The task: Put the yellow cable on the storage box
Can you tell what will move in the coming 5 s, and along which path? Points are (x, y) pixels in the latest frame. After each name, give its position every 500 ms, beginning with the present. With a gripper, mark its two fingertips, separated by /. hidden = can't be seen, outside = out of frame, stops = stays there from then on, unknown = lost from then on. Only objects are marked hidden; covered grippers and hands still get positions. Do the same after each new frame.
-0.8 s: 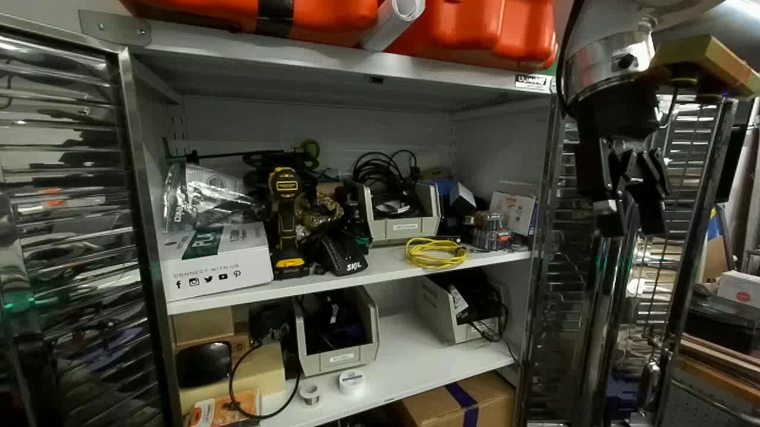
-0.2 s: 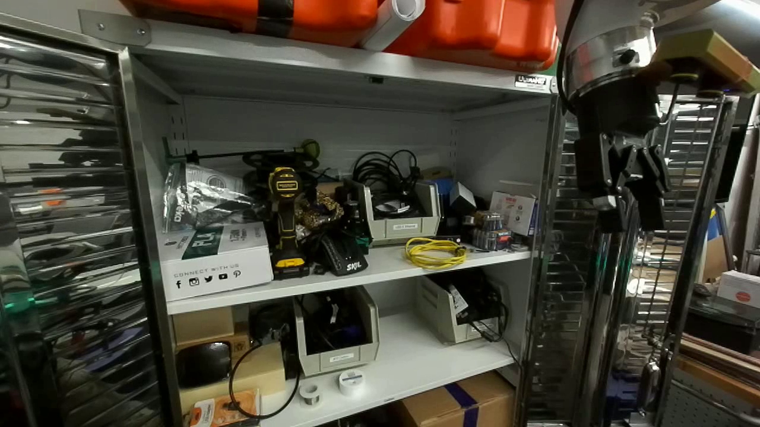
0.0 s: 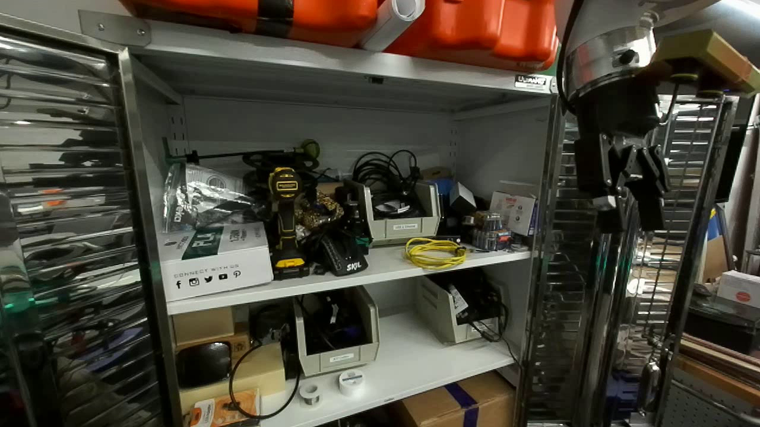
gripper: (653, 230)/(615, 233) (653, 230)/(615, 233) (622, 254)/(581, 259) (551, 294)/(506, 298) (504, 287)/(460, 283) (498, 264)/(458, 255) (489, 259)/(453, 249) (482, 263)/(447, 252) (482, 266)/(454, 258) (468, 271)/(458, 269) (456, 253)/(452, 251)

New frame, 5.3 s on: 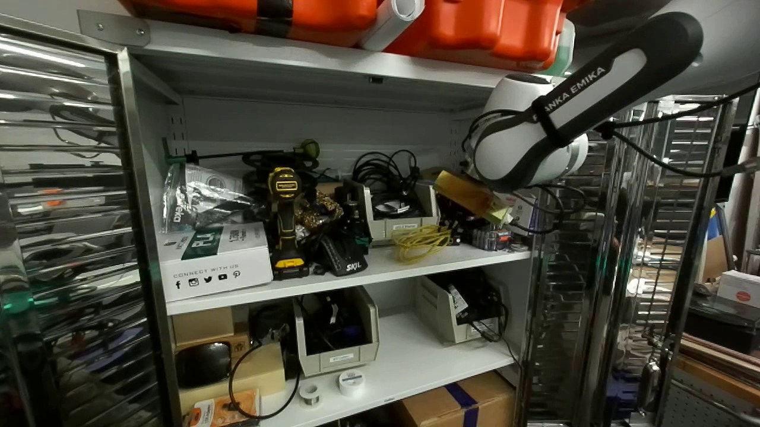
coiled yellow cable: (423, 243) (424, 221) (445, 167) (417, 186) (396, 189) (401, 182) (391, 191) stops
gripper: (452, 236)/(449, 234) (453, 222)/(451, 220) (475, 170)/(473, 168) (445, 187)/(443, 186) (423, 181)/(421, 180) (427, 181)/(425, 180) (413, 198)/(410, 197) (418, 187)/(401, 176) (429, 218)/(400, 202) (422, 244)/(388, 226) (453, 242)/(412, 224)

